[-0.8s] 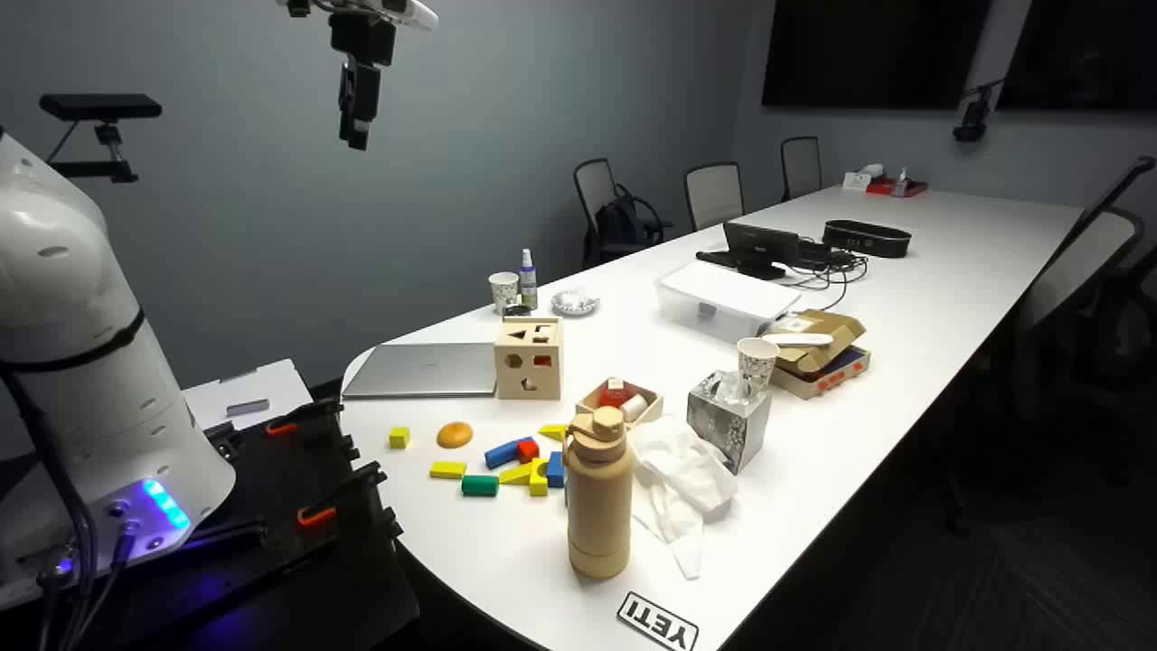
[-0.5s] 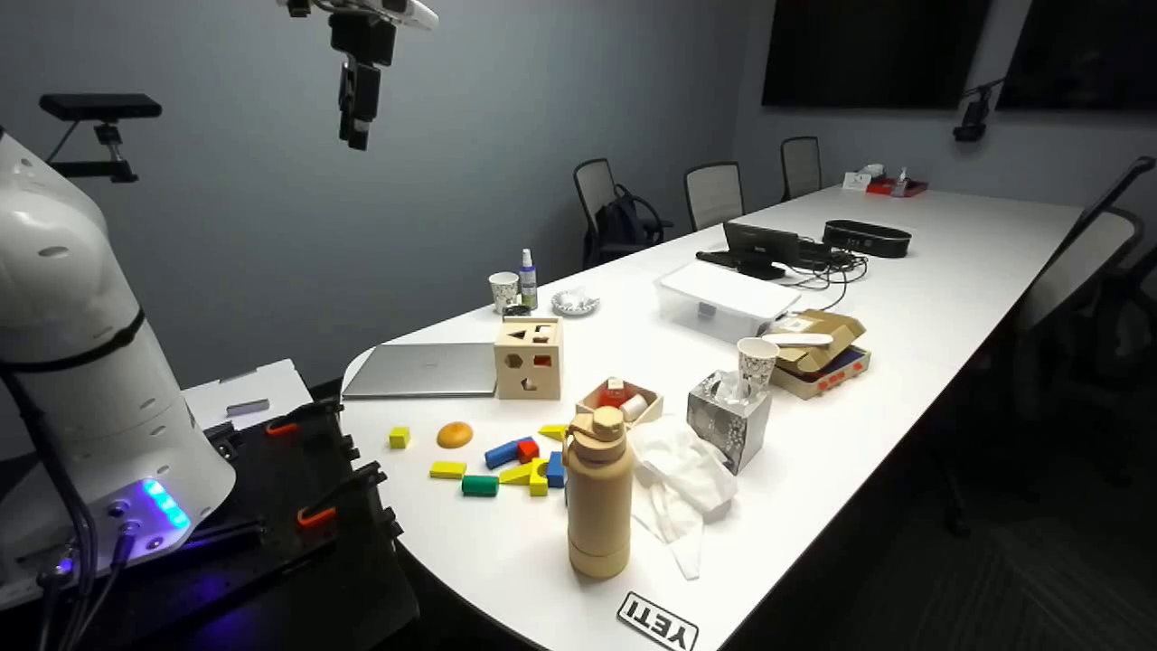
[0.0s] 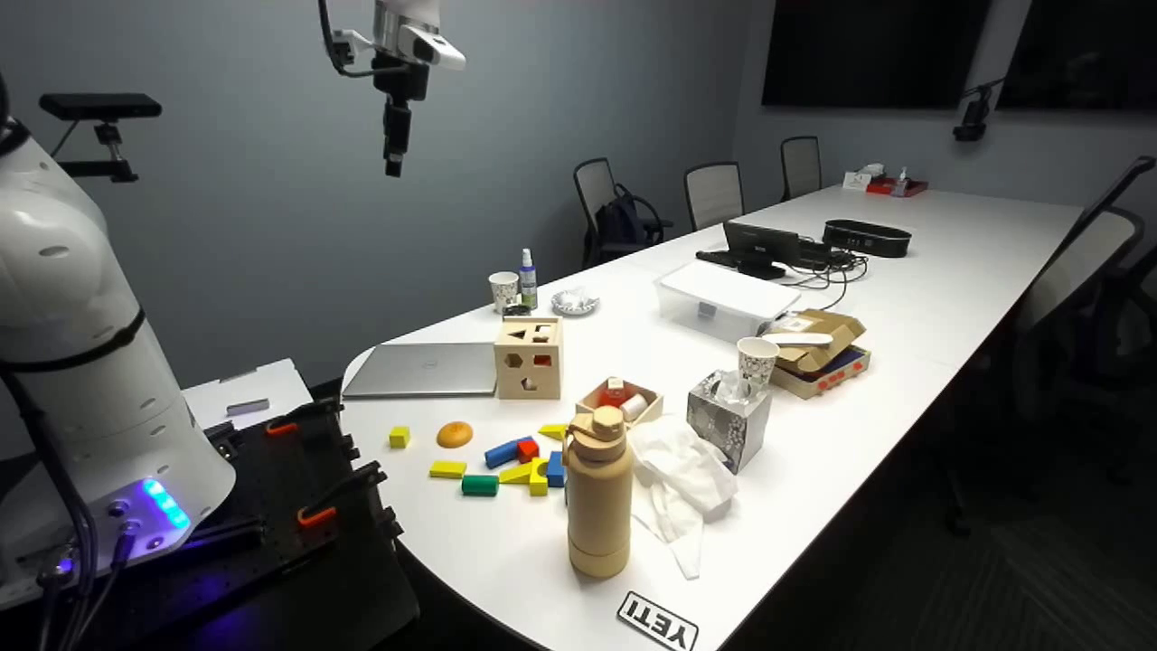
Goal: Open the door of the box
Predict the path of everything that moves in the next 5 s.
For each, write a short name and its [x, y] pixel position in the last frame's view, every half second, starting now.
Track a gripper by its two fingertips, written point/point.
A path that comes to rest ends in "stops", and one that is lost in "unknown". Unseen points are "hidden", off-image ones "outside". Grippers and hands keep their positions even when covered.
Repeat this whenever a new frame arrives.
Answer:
gripper: [395, 176]/[391, 161] [422, 235]/[429, 217] [457, 285]/[467, 267] [480, 316]/[490, 296] [502, 329]/[512, 310] [519, 335]/[528, 316] [530, 334]/[539, 316] [530, 341]/[540, 324] [524, 343]/[533, 327] stops

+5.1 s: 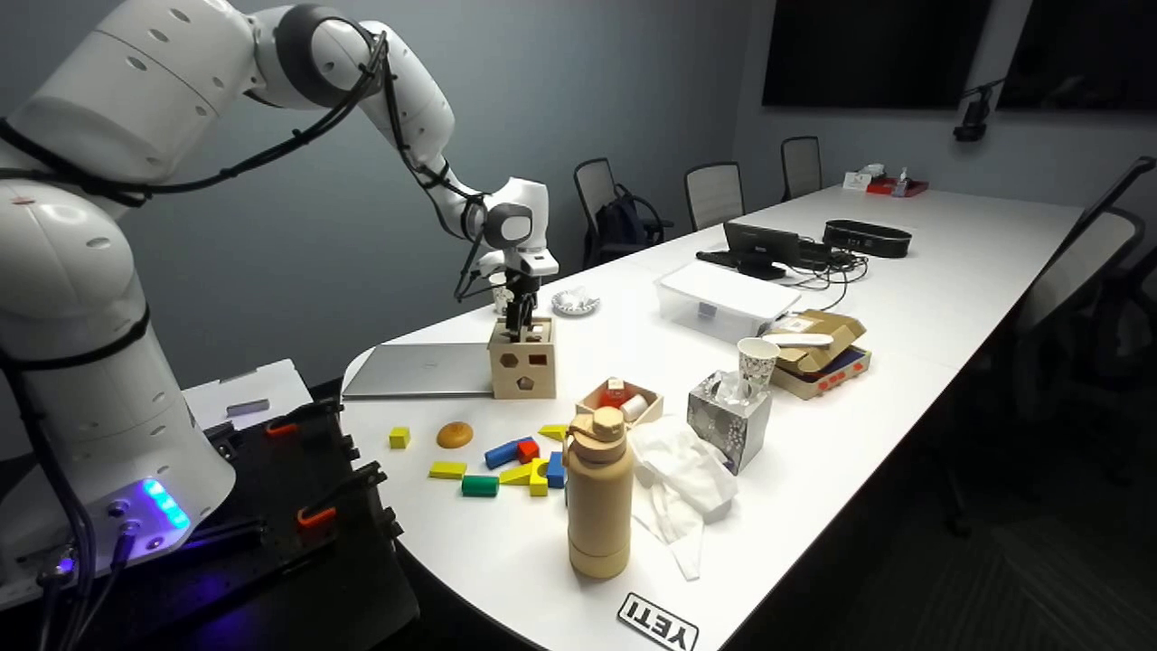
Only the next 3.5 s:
wooden sliding lid with shape cutouts: [519, 333] [515, 333] [506, 333] [500, 333] stops
gripper: [516, 343]/[526, 327] [509, 341]/[516, 324] [499, 340]/[506, 323] [493, 340]/[500, 323] [485, 340]/[493, 323] [480, 341]/[488, 324] [487, 338]/[495, 320] [489, 310]/[497, 293]

